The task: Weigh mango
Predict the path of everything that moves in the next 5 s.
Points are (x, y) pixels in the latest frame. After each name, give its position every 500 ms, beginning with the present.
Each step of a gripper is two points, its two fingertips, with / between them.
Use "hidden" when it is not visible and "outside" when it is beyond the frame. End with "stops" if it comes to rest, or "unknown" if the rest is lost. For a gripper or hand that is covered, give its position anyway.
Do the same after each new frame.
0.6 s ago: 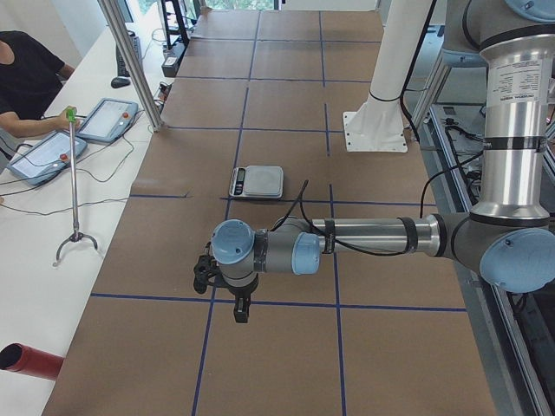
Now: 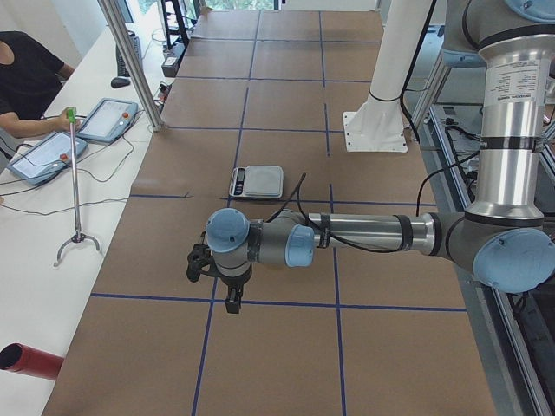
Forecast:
yellow mango: hidden hidden (256, 246) (256, 246) (256, 246) (256, 246) (252, 236) (245, 215) (238, 195) (246, 164) (265, 126)
black robot gripper: (232, 313)/(234, 305) (234, 277)/(236, 270) (235, 241)/(237, 235) (240, 244)/(242, 237) (245, 252)/(247, 242) (249, 257)/(252, 245) (248, 250)/(251, 236) (242, 229)/(245, 216) (236, 208)/(238, 196) (246, 176)/(248, 165) (266, 137)/(267, 128)

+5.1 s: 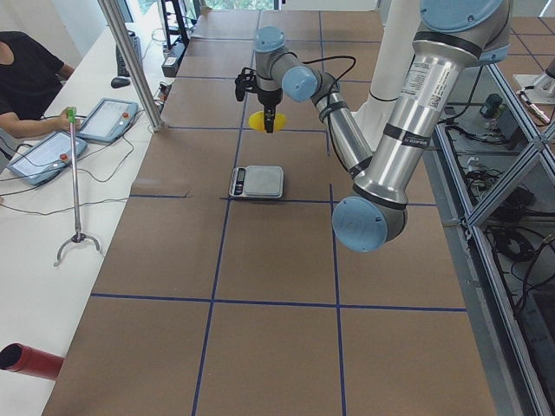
yellow mango: (267, 121) (263, 137) (259, 152) (255, 166) (254, 171) stops
black robot gripper: (269, 133)/(269, 123) (265, 147)/(265, 138) (260, 162)/(261, 153) (257, 175)/(257, 167) (256, 178)/(257, 169) (255, 178)/(255, 169) (251, 150)/(251, 145) (249, 158)/(250, 152) (243, 220)/(245, 214) (238, 283)/(240, 275) (236, 319)/(238, 311)

